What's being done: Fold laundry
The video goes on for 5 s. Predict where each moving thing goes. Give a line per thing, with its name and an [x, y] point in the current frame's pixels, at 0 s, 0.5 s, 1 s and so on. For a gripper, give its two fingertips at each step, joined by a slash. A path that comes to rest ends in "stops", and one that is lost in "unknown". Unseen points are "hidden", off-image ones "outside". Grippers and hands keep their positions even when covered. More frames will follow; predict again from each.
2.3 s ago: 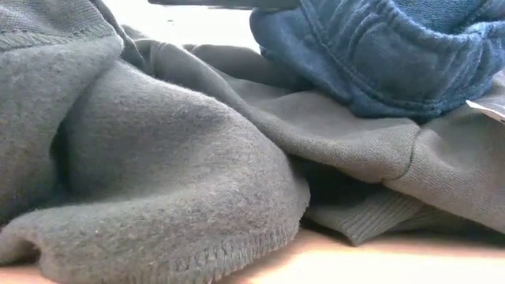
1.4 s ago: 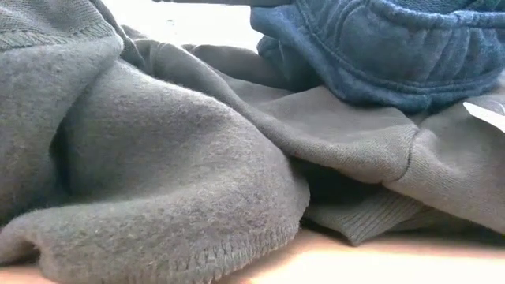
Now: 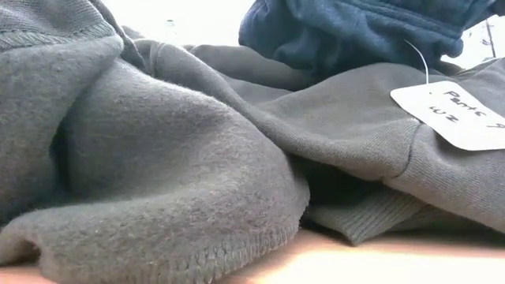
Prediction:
blue sweatpants: [359, 30] [355, 30] [352, 30] [341, 25] [317, 21] [269, 28] [305, 31] [310, 44] [303, 48] [299, 48] [295, 51]
right gripper: outside outside outside outside outside outside outside outside [393, 29]/[403, 31] [405, 45]/[417, 48] [412, 59]/[424, 62]

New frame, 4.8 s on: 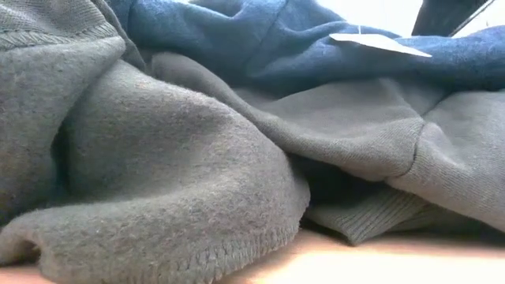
blue sweatpants: [296, 49] [294, 54] [292, 59] [292, 59] [292, 59] [290, 60] [289, 60] [281, 53] [236, 47] [233, 60] [234, 64]
gray fleece sweatshirt: [225, 151] [225, 155] [225, 158] [225, 158] [225, 158] [226, 158] [227, 158] stops
right gripper: [412, 55]/[425, 58] [411, 65]/[424, 68] [410, 75]/[424, 77] [406, 74]/[419, 76] [401, 73]/[413, 75] [421, 83]/[436, 85] [426, 77]/[441, 79] [379, 24]/[391, 26] outside outside outside

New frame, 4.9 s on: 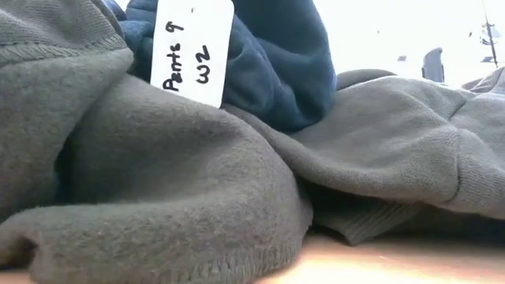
blue sweatpants: [233, 63] [241, 69] [241, 70] [227, 53] [212, 33] [242, 15] [249, 43] [253, 75] [256, 75] hidden hidden
right gripper: outside outside outside outside outside outside outside [247, 59]/[258, 61] [260, 65]/[272, 67] [243, 91]/[262, 93] [255, 89]/[267, 88]

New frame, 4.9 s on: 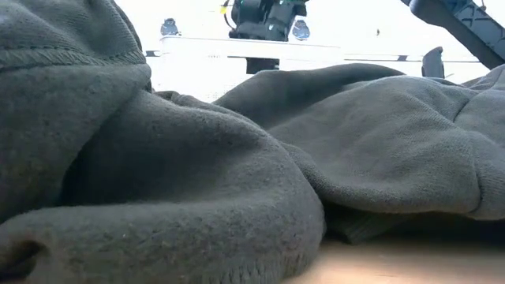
gray fleece sweatshirt: [235, 161] [235, 161] [235, 161] [235, 161] [235, 161] [235, 161] [248, 162] [312, 167] [352, 174] [355, 185] [357, 191]
beige trousers: hidden hidden hidden hidden hidden hidden hidden hidden [113, 111] [131, 55] [154, 59]
right gripper: [252, 95]/[267, 95] [264, 67]/[271, 63] outside outside outside outside [334, 32]/[395, 35] [404, 123]/[434, 124] [433, 137]/[443, 135] [402, 37]/[408, 30] [350, 57]/[358, 57]

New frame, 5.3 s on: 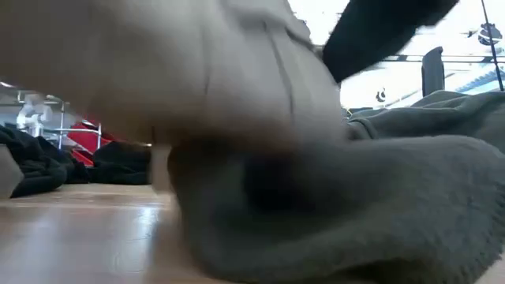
beige trousers: [170, 71] [158, 143] [158, 146] [165, 146] [198, 144] [232, 143] [252, 142] stops
right gripper: [316, 87]/[327, 93] [331, 56]/[374, 109] [306, 15]/[383, 64] [275, 32]/[372, 101] outside outside outside outside outside outside outside

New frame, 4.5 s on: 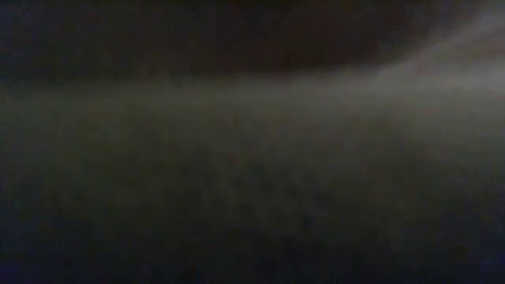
beige trousers: [252, 142] [252, 142] [252, 142] [252, 142] [252, 142] [252, 142] [252, 142] [252, 142] [252, 142] [248, 141] [241, 140]

